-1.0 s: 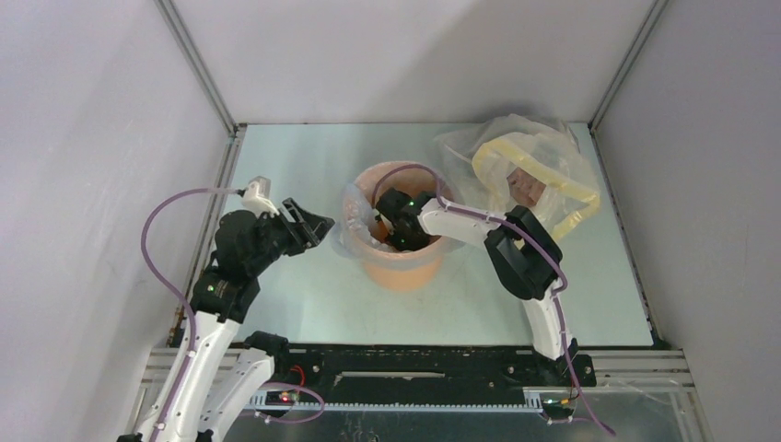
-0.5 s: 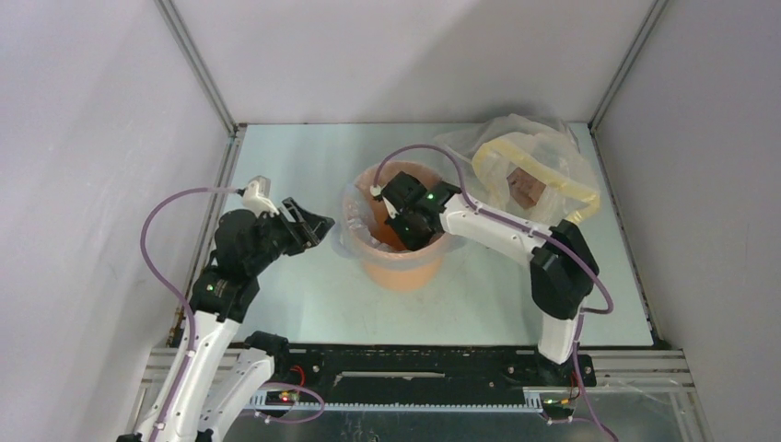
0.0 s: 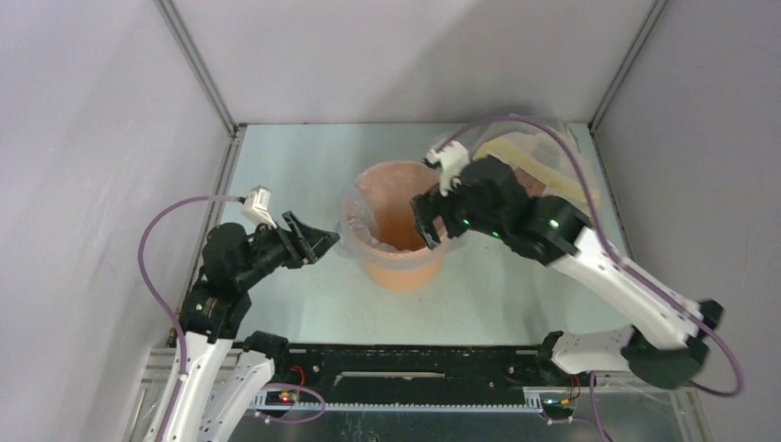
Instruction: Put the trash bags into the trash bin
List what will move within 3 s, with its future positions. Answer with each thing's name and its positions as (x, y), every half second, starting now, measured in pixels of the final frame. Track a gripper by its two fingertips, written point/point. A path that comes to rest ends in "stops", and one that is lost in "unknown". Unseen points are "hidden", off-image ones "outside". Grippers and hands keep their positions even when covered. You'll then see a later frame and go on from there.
robot's left gripper: (321, 237)/(337, 234) (315, 253)/(338, 249) (291, 248)/(317, 237) (270, 235)/(301, 224) (253, 228)/(286, 218) (256, 222)/(289, 215) (252, 220)/(284, 211)
robot's right gripper: (415, 226)/(446, 202) (448, 265)/(479, 243) (490, 231)/(525, 231) (502, 229)/(536, 229) (517, 218)/(550, 219) stops

